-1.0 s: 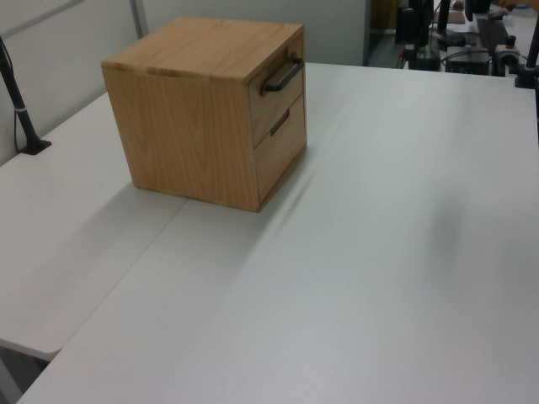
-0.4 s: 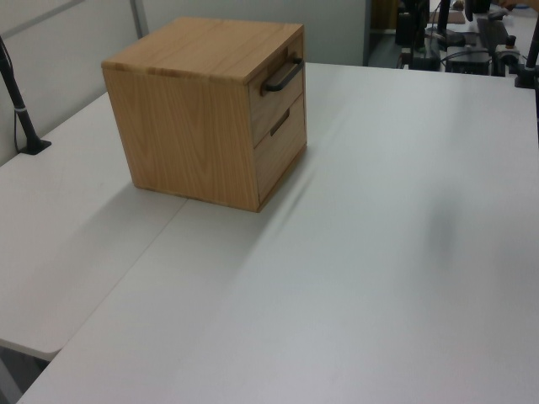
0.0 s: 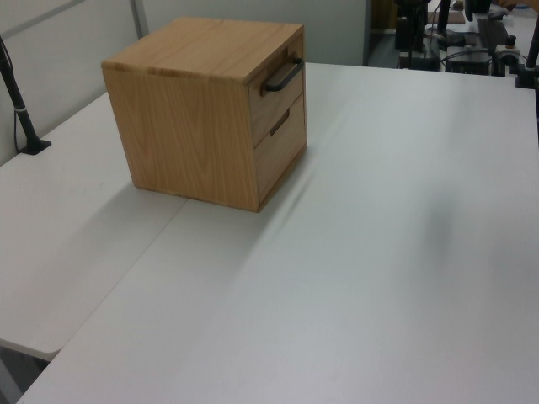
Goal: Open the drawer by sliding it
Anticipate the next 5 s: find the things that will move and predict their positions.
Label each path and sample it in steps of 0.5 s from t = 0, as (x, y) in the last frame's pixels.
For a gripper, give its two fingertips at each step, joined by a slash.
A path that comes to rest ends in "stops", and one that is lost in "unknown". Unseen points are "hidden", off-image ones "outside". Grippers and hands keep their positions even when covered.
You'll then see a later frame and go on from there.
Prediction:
gripper: (417, 51)/(406, 68) (423, 47)/(401, 64) (407, 57)/(368, 63) (378, 62)/(339, 53) (340, 65)/(307, 46) (316, 74)/(290, 45) (312, 80)/(288, 49) (301, 85)/(285, 66) (296, 89)/(285, 76) (291, 84)/(285, 76) (291, 81)/(286, 76)

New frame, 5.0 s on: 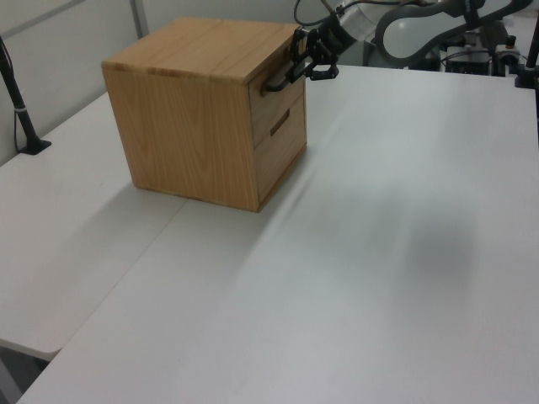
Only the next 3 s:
wooden drawer with black handle: (240, 84) (254, 86) (301, 92) (307, 92) stops
gripper: (291, 81)/(286, 76) (304, 82)/(299, 77) (359, 87)/(354, 83) (378, 86)/(356, 70) (420, 56)/(380, 46) (452, 46)/(430, 60) (427, 64)/(422, 82)

